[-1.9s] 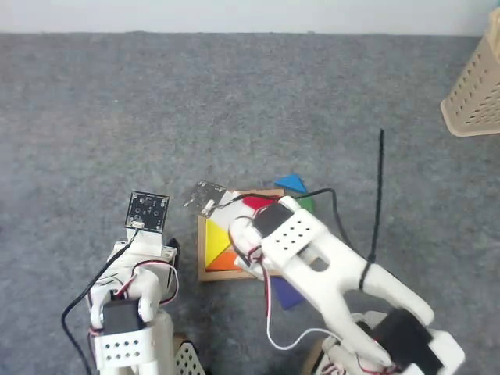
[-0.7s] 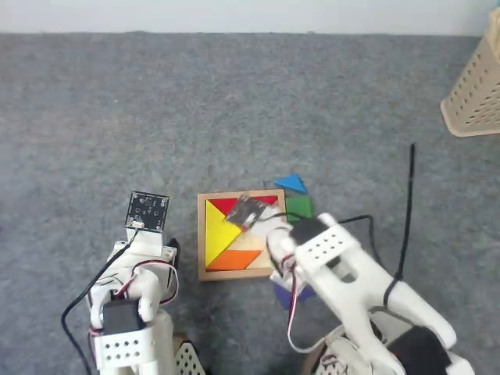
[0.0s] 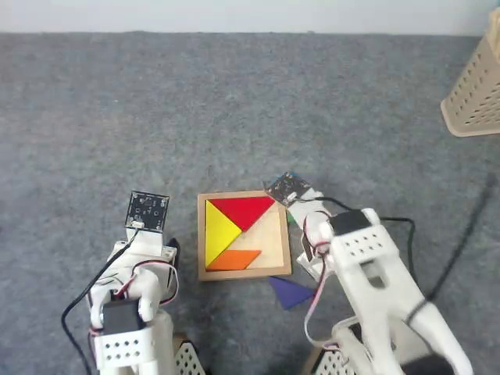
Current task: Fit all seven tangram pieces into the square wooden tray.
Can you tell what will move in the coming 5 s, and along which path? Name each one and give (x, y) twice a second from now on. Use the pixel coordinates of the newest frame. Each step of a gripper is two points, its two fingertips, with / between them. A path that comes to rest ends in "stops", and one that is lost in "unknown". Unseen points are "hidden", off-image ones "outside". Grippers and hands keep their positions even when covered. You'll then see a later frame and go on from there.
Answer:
purple triangle: (290, 291) (290, 291) (290, 291) (303, 274) (299, 273) (298, 270) (309, 258) (321, 247) (330, 238) hidden hidden
right gripper: (317, 262)/(323, 258) (294, 291)/(299, 284) (296, 296)/(301, 290) (316, 264)/(321, 259) (312, 265)/(318, 259) (309, 262)/(315, 257) (305, 245)/(312, 241) (302, 229)/(309, 225) (297, 219)/(304, 215) (284, 228)/(291, 223) (281, 229)/(288, 224)

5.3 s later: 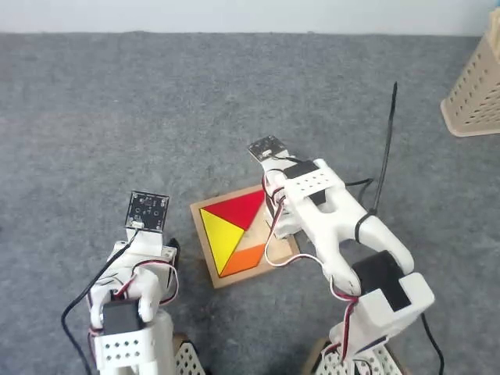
square wooden tray: (244, 234) (249, 240) (253, 245) stops
large red triangle: (239, 209) (244, 215) (248, 220) stops
large yellow triangle: (221, 237) (226, 244) (230, 249) stops
orange parallelogram: (243, 260) (248, 267) (252, 272) stops
purple triangle: hidden hidden hidden (332, 238) (332, 238) (332, 238) (332, 238) (334, 237) (345, 230) hidden hidden
right gripper: (288, 226)/(295, 222) (291, 231)/(298, 227) (300, 232)/(307, 228) (326, 219)/(333, 216) (329, 223)/(336, 220) (340, 224)/(347, 222) (328, 232)/(335, 229) (321, 235)/(328, 232) (332, 221)/(339, 218) (329, 229)/(332, 220) (324, 237)/(325, 219)

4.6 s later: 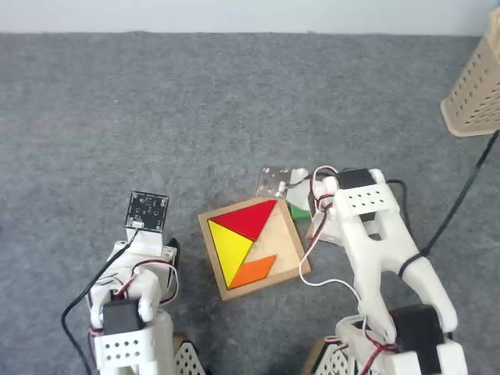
right gripper: (327, 231)/(330, 221) (322, 237)/(323, 219) (315, 236)/(318, 219) (315, 234)/(320, 219) (313, 230)/(319, 216) (310, 235)/(315, 219) (315, 239)/(318, 220) (318, 237)/(320, 221) (316, 236)/(319, 221) (316, 234)/(319, 222) (289, 240)/(291, 227)

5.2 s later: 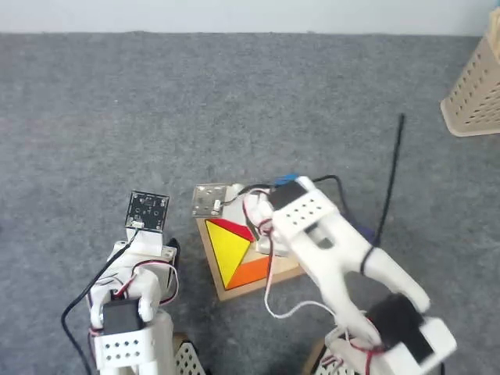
small tan triangle: hidden hidden hidden (267, 246) (267, 247) (264, 249) (260, 251) (255, 253) stops
right gripper: (270, 246)/(271, 234) (264, 250)/(265, 237) (263, 250)/(265, 235) (268, 236)/(275, 226) (270, 238)/(277, 231) (275, 230)/(286, 222) (281, 219)/(296, 209) (287, 207)/(306, 196) (291, 209)/(311, 199) (295, 212)/(315, 202) (284, 217)/(304, 205)

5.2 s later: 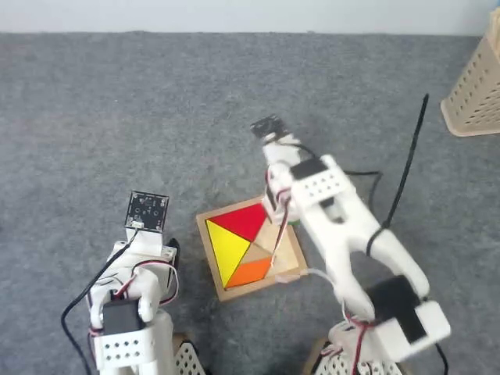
green square: (291, 213) hidden hidden hidden hidden (272, 239) stops
right gripper: (280, 219)/(300, 207) (262, 243)/(277, 227) (262, 245)/(278, 228) (263, 245)/(279, 229) (263, 246)/(281, 228) (260, 246)/(277, 227) (280, 231)/(295, 217) (318, 213)/(331, 205) (344, 228)/(357, 213) (343, 234)/(358, 219) (344, 234)/(358, 221)

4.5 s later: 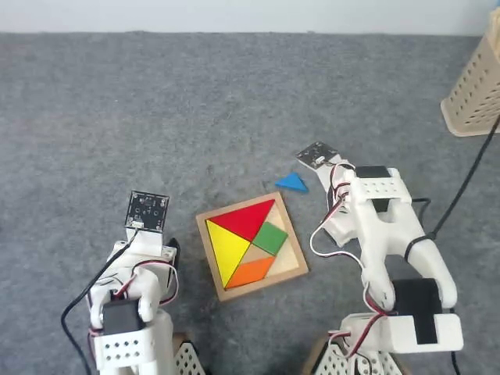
purple triangle: hidden (352, 232) (350, 235) (351, 242) (352, 244) hidden hidden hidden hidden hidden hidden
right gripper: (343, 234)/(358, 219) (344, 234)/(358, 221) (344, 230)/(356, 221) (344, 225)/(355, 217) (340, 240)/(353, 226) (339, 247)/(352, 232) (339, 248)/(352, 233) (339, 249)/(350, 235) (340, 252)/(347, 238) (341, 255)/(344, 241) (340, 247)/(345, 234)

